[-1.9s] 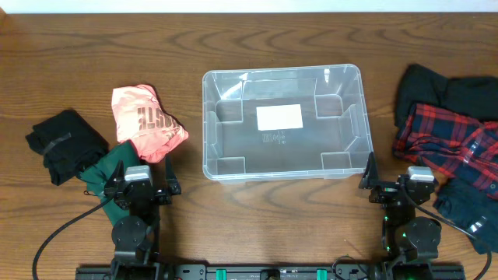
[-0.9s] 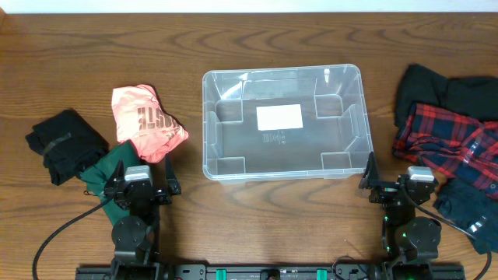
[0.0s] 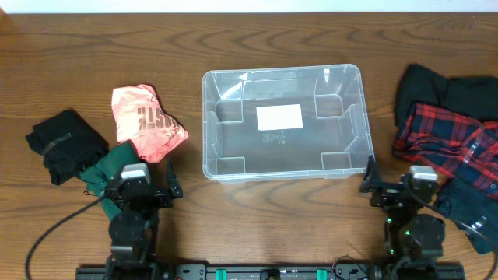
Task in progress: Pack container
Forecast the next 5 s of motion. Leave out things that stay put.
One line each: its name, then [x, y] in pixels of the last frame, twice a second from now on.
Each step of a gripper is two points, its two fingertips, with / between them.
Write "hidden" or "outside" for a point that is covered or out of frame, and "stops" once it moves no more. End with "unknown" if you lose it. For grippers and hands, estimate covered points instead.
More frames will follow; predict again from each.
red plaid shirt: [451, 146] [451, 146] [451, 146] [451, 146] [451, 146] [450, 145] [451, 130] [408, 83] [328, 82] [290, 111] [287, 120]
robot's left gripper: [126, 164]/[168, 159] [120, 141]/[165, 137] [133, 138]/[177, 138] stops
robot's right gripper: [373, 157]/[416, 162] [425, 143]/[471, 167] [429, 139]/[481, 139] [420, 152]/[466, 142] [436, 158]/[478, 143] [422, 177]/[458, 165] [453, 156]/[453, 156] [443, 71]/[444, 70] [321, 102]/[322, 102] [281, 133]/[299, 124] [362, 68]/[415, 58]

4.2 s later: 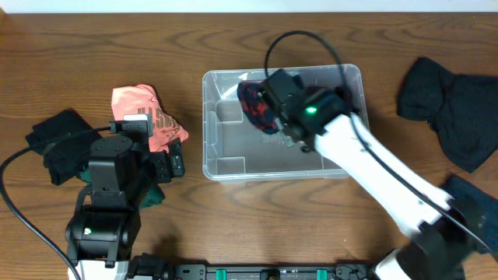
red plaid shirt: [292, 107] [288, 116] [285, 125] [283, 130] stops
large black garment: [452, 109] [452, 109] [452, 109] [452, 109] [452, 107] [451, 100] [360, 72] [297, 117] [295, 120] [294, 122] [293, 124]
robot's right gripper: [307, 120]/[308, 120] [275, 126]/[312, 108] [436, 80]/[490, 71] [422, 115]/[462, 105] [436, 114]/[452, 109] [441, 95]/[444, 95] [356, 81]/[359, 79] [296, 127]/[298, 125] [277, 127]/[310, 100] [469, 136]/outside [473, 187]/[477, 229]

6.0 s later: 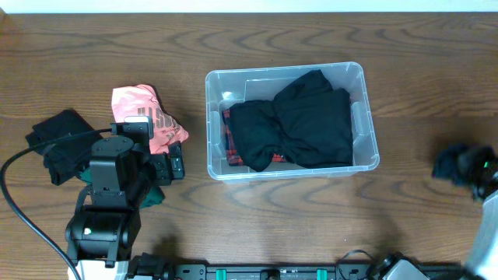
navy blue garment: [464, 170] [384, 106] [332, 133] [327, 130] [328, 127] [323, 129] [322, 129] [323, 126] [323, 126] [321, 135] [321, 142]
robot's right gripper: [468, 161]/[468, 163] [352, 134]/[354, 133] [323, 147]/[324, 145] [316, 154]/[316, 152] [328, 148]/[329, 143] [320, 122]/[342, 83] [302, 136]/[319, 100] [304, 132]/[304, 132] [304, 133]/[304, 132] [305, 158]/[303, 147] [306, 132]/[316, 110]

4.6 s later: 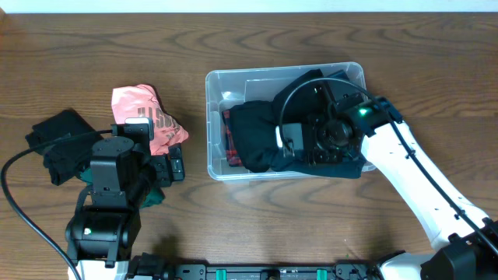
large black garment: [293, 124] [292, 124] [291, 122] [291, 118] [290, 115] [291, 114] [291, 114] [291, 114] [291, 114] [292, 113] [296, 112]
pink printed shirt: [147, 123] [147, 123] [147, 123] [147, 123] [147, 123] [147, 123] [148, 124] [151, 118] [161, 72] [236, 110] [243, 128]
robot's left gripper: [135, 146]/[178, 145] [135, 146]/[178, 145] [135, 146]/[178, 145] [135, 146]/[178, 145] [135, 146]/[178, 145] [105, 99]/[145, 87] [132, 127]/[164, 114] [147, 122]/[148, 122] [157, 75]/[158, 75] [230, 107]/[231, 107] [223, 126]/[255, 125]
robot's right gripper: [305, 161]/[303, 137] [311, 129]/[317, 119] [312, 159]/[315, 157] [316, 148]/[328, 141] [339, 109]/[383, 97] [361, 114]/[407, 110] [361, 116]/[407, 112] [365, 116]/[411, 112] [412, 114]/[466, 120] stops

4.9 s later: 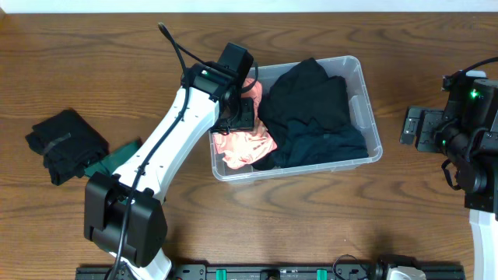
folded green garment: [123, 181] [123, 181] [123, 181] [123, 181] [124, 181] [126, 181] [134, 177] [153, 158] [181, 110] [266, 107] [268, 115]
robot's left gripper: [229, 125]/[249, 125] [223, 75]/[263, 79] [232, 119]/[251, 122] [182, 102]/[225, 107] [61, 175]/[96, 143] [87, 199]/[106, 166] [109, 190]/[123, 166] [136, 164]/[138, 162] [178, 101]/[180, 101] [264, 105]/[267, 105] [240, 123]/[269, 115]

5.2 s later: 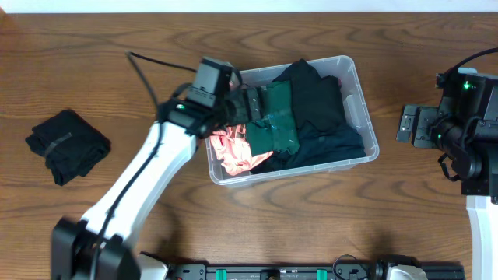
small folded black garment: [67, 145] [67, 145] [67, 146] [75, 140] [110, 110] [144, 79] [202, 76] [275, 92] [319, 101] stops
robot's left gripper: [227, 111]/[262, 104] [76, 120]/[117, 97] [38, 156]/[65, 128] [38, 160]/[63, 134] [68, 144]/[74, 136] [102, 81]/[105, 79] [256, 85]/[261, 86] [320, 94]/[324, 95] [311, 104]/[321, 101] [252, 80]/[287, 71] [172, 132]/[203, 113]
robot's right gripper: [405, 115]/[457, 120] [405, 115]/[457, 120] [404, 117]/[456, 122] [401, 119]/[451, 123] [400, 119]/[451, 124] [400, 120]/[451, 124] [409, 125]/[461, 132] [456, 135]/outside [452, 133]/outside [451, 133]/[496, 159] [444, 131]/[470, 144]

